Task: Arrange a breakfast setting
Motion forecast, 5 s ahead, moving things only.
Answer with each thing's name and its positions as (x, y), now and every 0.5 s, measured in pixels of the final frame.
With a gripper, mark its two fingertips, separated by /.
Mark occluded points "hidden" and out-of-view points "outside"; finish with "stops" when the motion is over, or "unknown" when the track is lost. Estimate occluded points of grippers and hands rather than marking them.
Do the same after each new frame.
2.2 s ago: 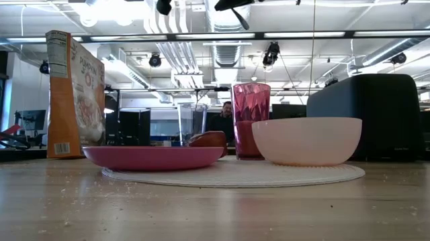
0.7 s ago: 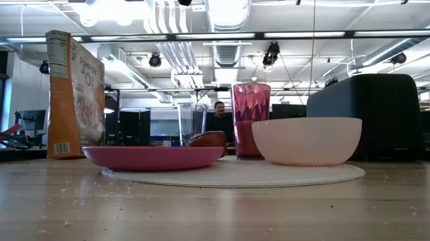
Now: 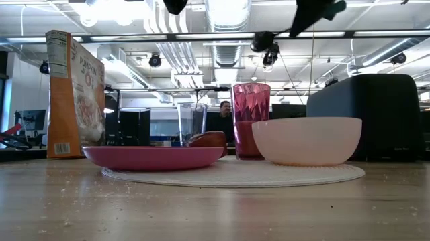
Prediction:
spoon with teal handle: (298, 26) (344, 44) (367, 52) (390, 61) (407, 76) (400, 114) (396, 139) (390, 143) (389, 149) (388, 155) (388, 161)
pale pink bowl: (307, 141) (307, 141) (307, 141) (307, 141) (307, 141) (307, 141) (307, 141) (298, 140) stops
robot's left gripper: outside outside outside outside outside outside outside outside outside (217, 0)/outside (216, 4)/outside
robot's right gripper: (287, 36)/(287, 36) (338, 61)/(338, 61) (382, 74)/(382, 74) (392, 67)/(392, 67) (423, 83)/(423, 83) (412, 104)/(412, 104) (406, 122)/(406, 122) (398, 132)/(398, 132) (400, 135)/(397, 132) (414, 135)/(412, 133) outside

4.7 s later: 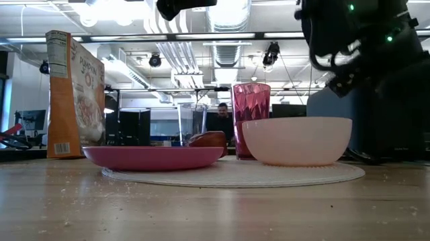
pale pink bowl: (298, 140) (297, 140) (292, 140) (288, 140) (284, 141) stops
robot's left gripper: (217, 1)/outside (216, 4)/outside (216, 4)/outside (216, 4)/outside (212, 13)/(213, 4) (211, 14)/(212, 5) (211, 14)/(212, 5) (204, 6)/outside outside outside outside
robot's right gripper: (428, 138)/(428, 137) outside (425, 172)/(425, 172) (392, 151)/(392, 150) (343, 80)/(343, 82) (325, 97)/(312, 104) (310, 126)/(300, 126) (304, 138)/(297, 137) (301, 145)/(301, 145) (303, 136)/(302, 136) (313, 90)/(305, 102)

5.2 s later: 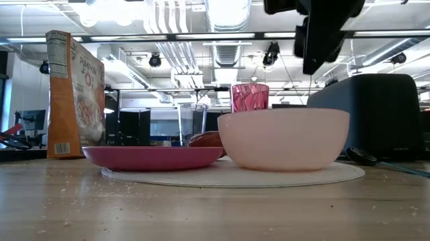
spoon with teal handle: (386, 163) (386, 163) (386, 163) (386, 164) (386, 164) (384, 165) (382, 166) (379, 166) (375, 166) (367, 166) (363, 166)
robot's right gripper: (310, 53)/(306, 68) (365, 85)/(372, 89) (408, 132)/(416, 131) (414, 176)/(424, 174) (386, 147)/(398, 149) (386, 168)/(394, 168) (379, 173)/(385, 173) (379, 174)/(381, 174) (358, 165)/(359, 166) (337, 161)/(338, 161) (336, 155)/(345, 157)

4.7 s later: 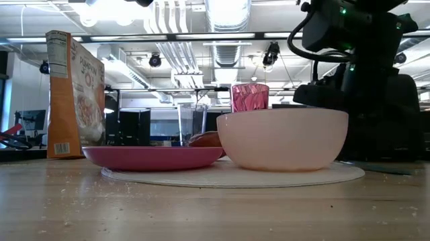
magenta plate: (153, 157) (149, 157) (144, 157) stops
robot's left gripper: outside outside outside outside (112, 11)/outside (96, 43)/(92, 33) (87, 44)/(82, 33) (87, 44)/(82, 33) (94, 63)/(90, 53) stops
robot's right gripper: (337, 161)/(341, 162) (329, 136)/(339, 141) (292, 54)/(294, 62) (291, 40)/(289, 47) (291, 48)/(289, 57) (315, 41)/(307, 55) (337, 67)/(328, 79) (354, 91)/(345, 102) (358, 116)/(351, 124) (356, 87)/(346, 97) (389, 100)/(373, 110)

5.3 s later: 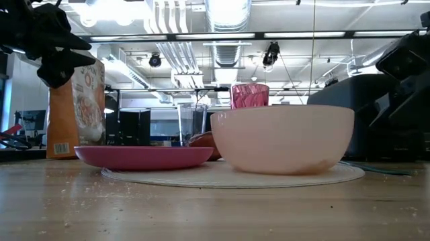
robot's left gripper: (95, 62)/(92, 51) (95, 63)/(92, 51) (94, 59)/(91, 47) (94, 58)/(90, 46) (95, 77)/(92, 66) (101, 79)/(97, 67) (101, 78)/(97, 67) (101, 80)/(98, 68) (101, 82)/(98, 71) stops
robot's right gripper: (400, 106)/(382, 116) (404, 121)/(386, 129) (398, 121)/(381, 129) (391, 56)/(375, 69) outside outside outside outside outside outside outside

